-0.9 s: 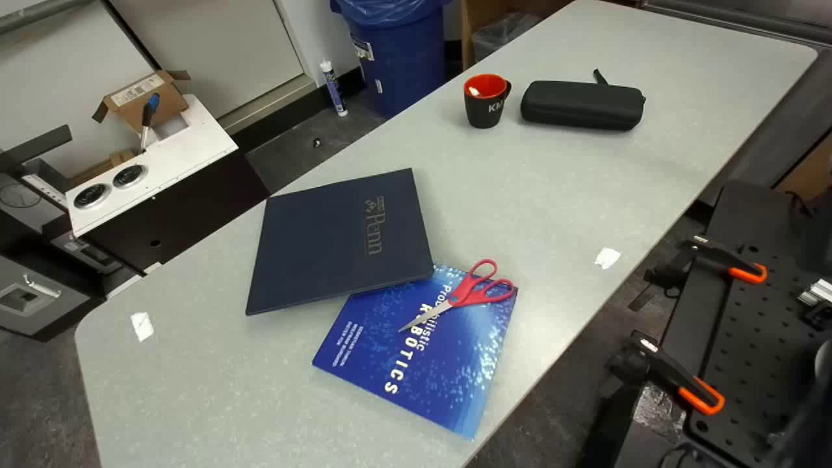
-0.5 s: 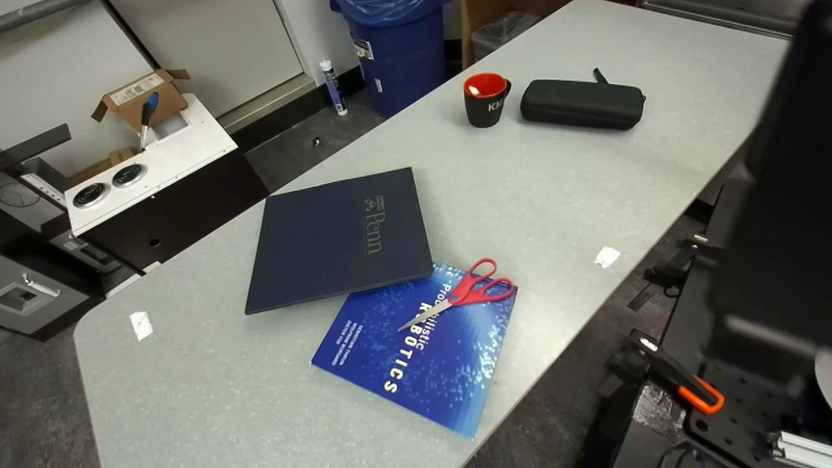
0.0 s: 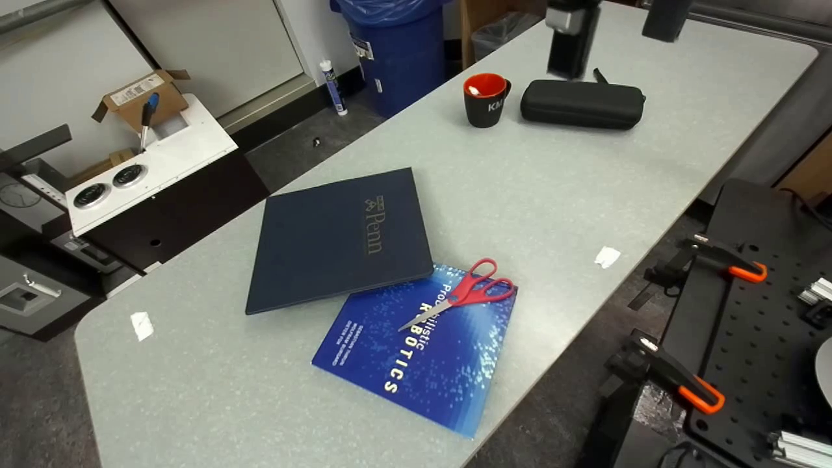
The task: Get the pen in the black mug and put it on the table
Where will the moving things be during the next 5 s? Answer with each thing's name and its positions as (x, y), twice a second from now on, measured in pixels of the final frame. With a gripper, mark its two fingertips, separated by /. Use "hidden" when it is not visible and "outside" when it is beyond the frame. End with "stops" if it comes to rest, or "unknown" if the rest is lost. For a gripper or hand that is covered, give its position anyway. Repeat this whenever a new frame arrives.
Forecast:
robot gripper: (563, 74)/(659, 38) (545, 68)/(641, 36) (513, 42)/(594, 24) (502, 39)/(573, 26) (493, 46)/(560, 32) (463, 67)/(518, 50) (447, 79)/(497, 60) (449, 84)/(494, 67) (455, 91)/(491, 77) (462, 98)/(487, 88) (465, 88)/(481, 82)

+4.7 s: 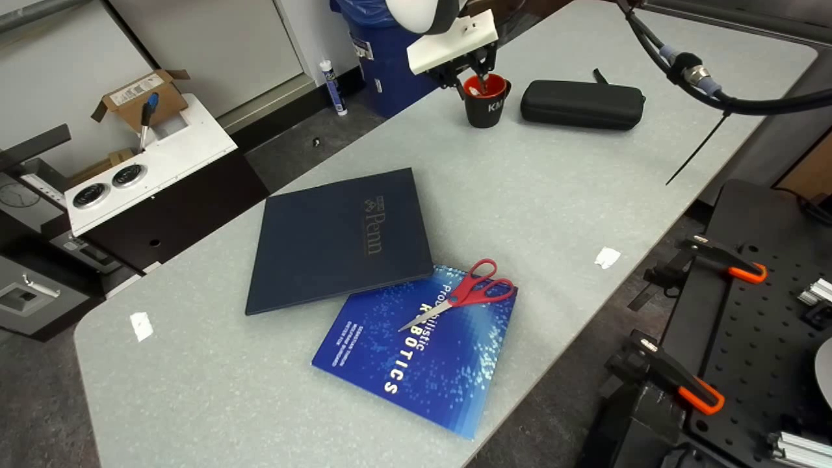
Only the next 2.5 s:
white and gray pen: (481, 103) (476, 87) (471, 77) (461, 98) (452, 120) (446, 134)
robot gripper: (464, 100)/(486, 91) (465, 83)/(479, 77) (464, 71)/(471, 68) (455, 95)/(463, 91) (447, 119)/(456, 115) (441, 135)/(451, 130)

